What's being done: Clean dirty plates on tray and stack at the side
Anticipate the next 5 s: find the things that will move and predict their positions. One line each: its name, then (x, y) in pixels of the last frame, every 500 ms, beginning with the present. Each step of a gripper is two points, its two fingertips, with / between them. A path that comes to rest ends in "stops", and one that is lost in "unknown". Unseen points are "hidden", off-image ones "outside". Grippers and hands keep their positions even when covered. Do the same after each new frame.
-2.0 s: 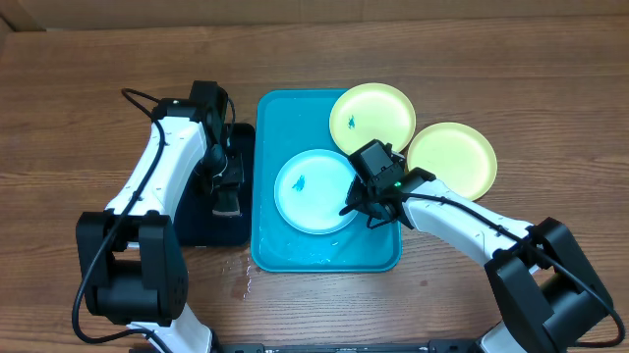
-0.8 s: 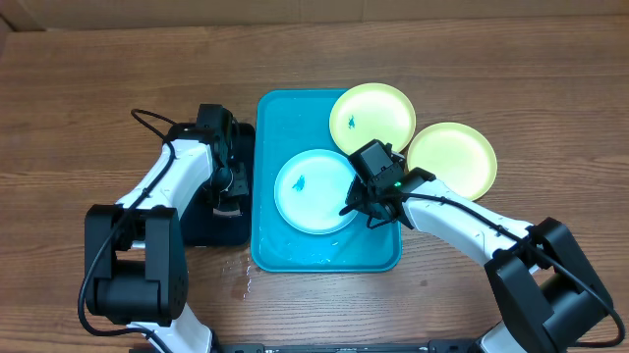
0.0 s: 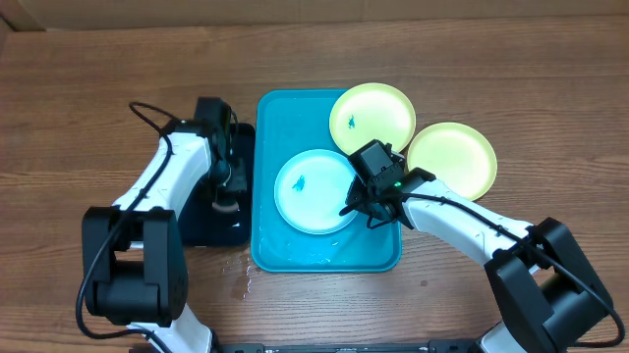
dark sponge: (226, 193) (222, 171) (224, 169) (228, 173) (229, 185) stops
robot's left gripper: (226, 192)/(226, 192) (220, 168)/(220, 168) (221, 164)/(222, 164) (228, 180)/(228, 180) (229, 191)/(232, 191) (225, 190)/(236, 189) (225, 189)/(236, 188) (230, 191)/(230, 191) (223, 187)/(236, 186) (224, 186)/(236, 186) (230, 190)/(230, 190)
robot's right gripper: (359, 198)/(368, 202) (356, 196)/(368, 201) (358, 197)/(359, 197) (354, 197)/(356, 198) (350, 196)/(360, 199) (350, 196)/(360, 199) (350, 196)/(359, 198) (354, 202)/(355, 202) (354, 203)/(355, 204) (350, 203)/(359, 205) (353, 204)/(353, 204)

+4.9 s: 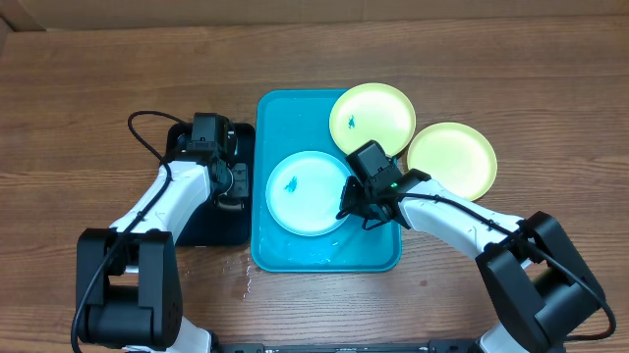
dark sponge: (230, 191) (225, 169) (226, 157) (241, 153) (265, 153) (289, 153) (293, 166) (295, 175) (294, 176) (292, 179) (291, 183)
robot's left gripper: (230, 188)/(230, 188) (220, 162)/(221, 162) (220, 161)/(220, 161) (257, 138)/(257, 138) (283, 152)/(283, 152) (286, 149)/(286, 149) (292, 161)/(292, 161) (291, 172)/(292, 172) (291, 172)/(291, 172) (288, 178)/(288, 178) (288, 181)/(288, 181)

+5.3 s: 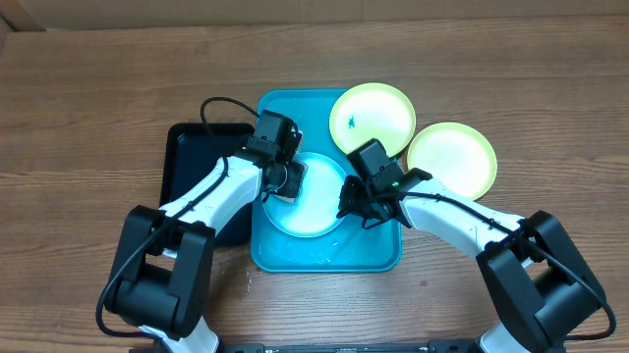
dark sponge: (291, 182) (291, 183) (300, 189) (307, 185) (303, 175) (294, 178) (295, 178) (288, 182) (289, 184) (312, 191) (310, 183)
robot's left gripper: (288, 182)/(288, 182) (290, 183)/(290, 183) (292, 185)/(293, 185) (310, 199)/(311, 199) (295, 174)/(295, 174) (290, 176)/(290, 176) (291, 176)/(291, 176) (288, 179)/(289, 179) (290, 184)/(290, 184) (316, 195)/(316, 195) (311, 175)/(312, 175)

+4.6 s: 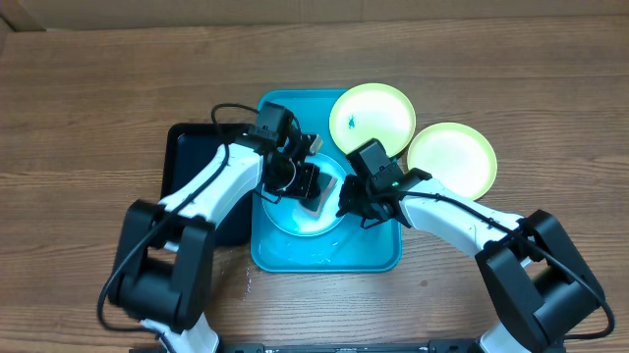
dark sponge: (317, 193) (308, 180) (299, 186) (302, 180) (304, 172) (292, 179) (316, 185) (324, 176) (302, 180) (291, 181) (290, 185)
robot's left gripper: (318, 190)/(318, 190) (308, 176)/(308, 176) (296, 183)/(296, 183) (310, 192)/(310, 192) (298, 167)/(298, 167) (289, 178)/(289, 178) (326, 186)/(326, 186) (319, 178)/(319, 178) (305, 179)/(306, 179) (291, 179)/(291, 179) (291, 185)/(292, 185)

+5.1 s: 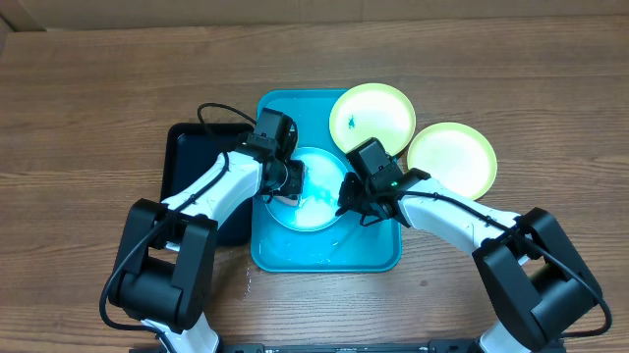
dark sponge: (290, 185) (299, 178) (309, 170) (296, 170) (292, 177) stops
robot's left gripper: (292, 185)/(292, 185) (307, 189)/(307, 189) (312, 174)/(312, 174) (291, 169)/(291, 169) (292, 174)/(292, 174) (295, 180)/(295, 180) (295, 179)/(295, 179) (290, 174)/(290, 174) (290, 179)/(290, 179) stops

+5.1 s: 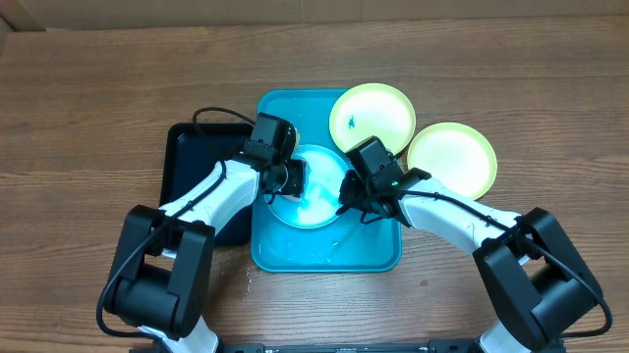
dark sponge: (293, 181) (303, 178) (295, 164) (301, 163) (308, 163) (230, 174) (208, 190) (212, 199) (214, 202) stops
robot's left gripper: (297, 181)/(297, 181) (323, 179)/(323, 179) (294, 162)/(294, 162) (302, 179)/(302, 179) (301, 160)/(301, 160) (211, 166)/(212, 166) (206, 185)/(208, 184) (208, 195)/(213, 193) (206, 177)/(234, 169) (173, 168)/(225, 155) (169, 179)/(222, 165)

